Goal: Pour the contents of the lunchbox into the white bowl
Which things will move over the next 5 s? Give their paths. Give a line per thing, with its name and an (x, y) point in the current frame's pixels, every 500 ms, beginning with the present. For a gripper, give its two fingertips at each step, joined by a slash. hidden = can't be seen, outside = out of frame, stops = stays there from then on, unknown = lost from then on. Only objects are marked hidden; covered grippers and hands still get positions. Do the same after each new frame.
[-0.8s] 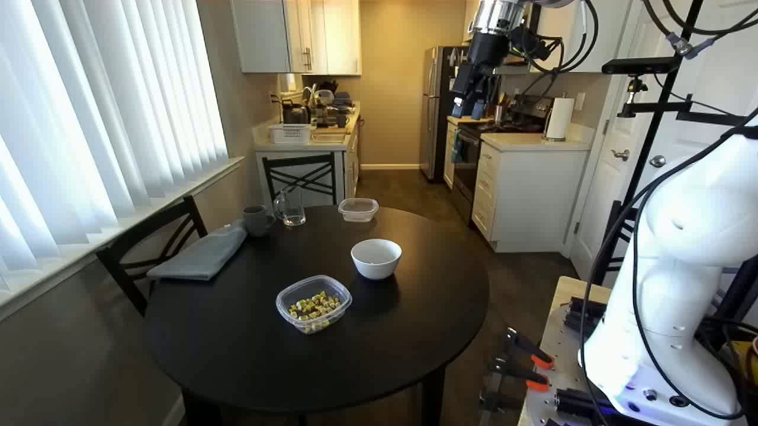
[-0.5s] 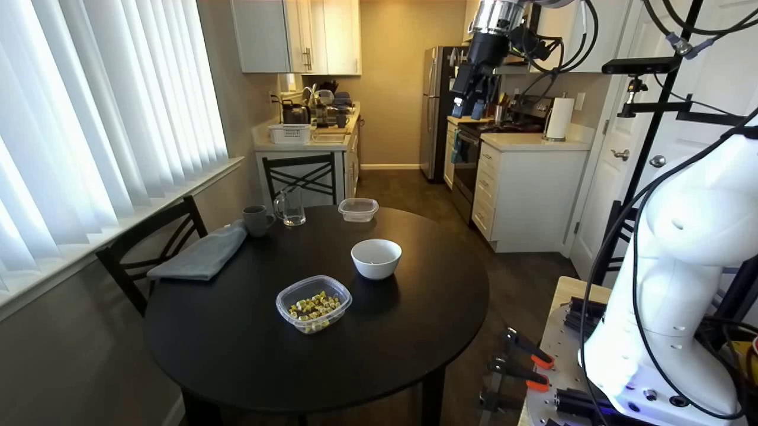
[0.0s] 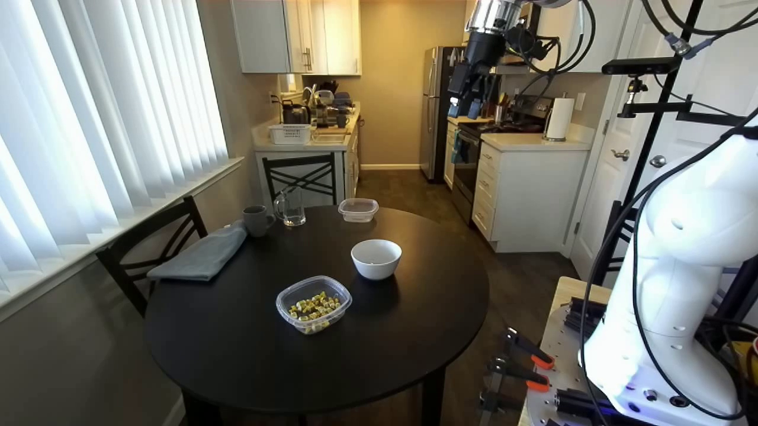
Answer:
clear plastic lunchbox: (314, 304) (314, 304) (314, 304) (314, 304) (314, 304) (314, 304) (314, 304) (313, 304) (311, 301) (309, 299) (302, 288)
yellow snack pieces: (314, 308) (314, 308) (314, 308) (314, 308) (314, 308) (314, 308) (314, 308) (314, 307) (312, 305) (310, 303) (304, 293)
gripper: (471, 119)/(453, 118) (396, 137)/(368, 139) (364, 195)/(332, 199) (350, 197)/(318, 199) (339, 209)/(308, 211) (351, 242)/(323, 250) (354, 267)/(329, 279) (352, 280)/(328, 295) (344, 288)/(332, 296) (336, 288)/(334, 289) (326, 278)/(324, 279)

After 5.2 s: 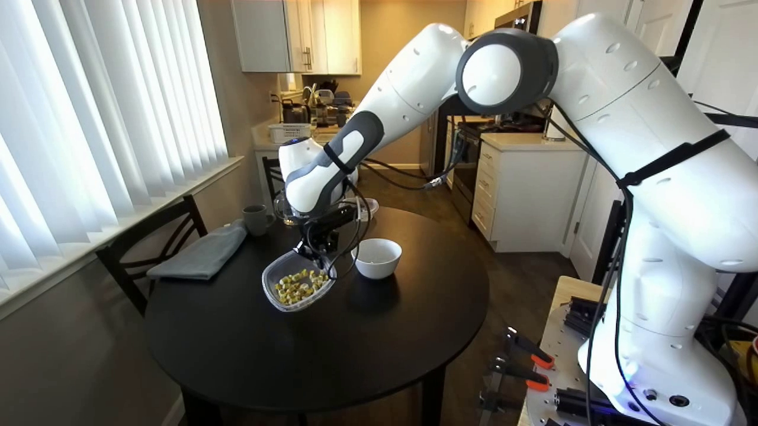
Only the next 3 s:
clear plastic lunchbox: (298, 280) (315, 242) (333, 226) (363, 222) (385, 219) (392, 215) (393, 214)
yellow snack pieces: (301, 286) (317, 249) (332, 233) (361, 228) (381, 225) (386, 229) (381, 245)
gripper: (324, 267)/(322, 268) (342, 228)/(340, 229) (357, 212)/(356, 213) (385, 205)/(384, 206) (406, 199)/(405, 200) (410, 196)/(409, 197) (410, 194)/(409, 195)

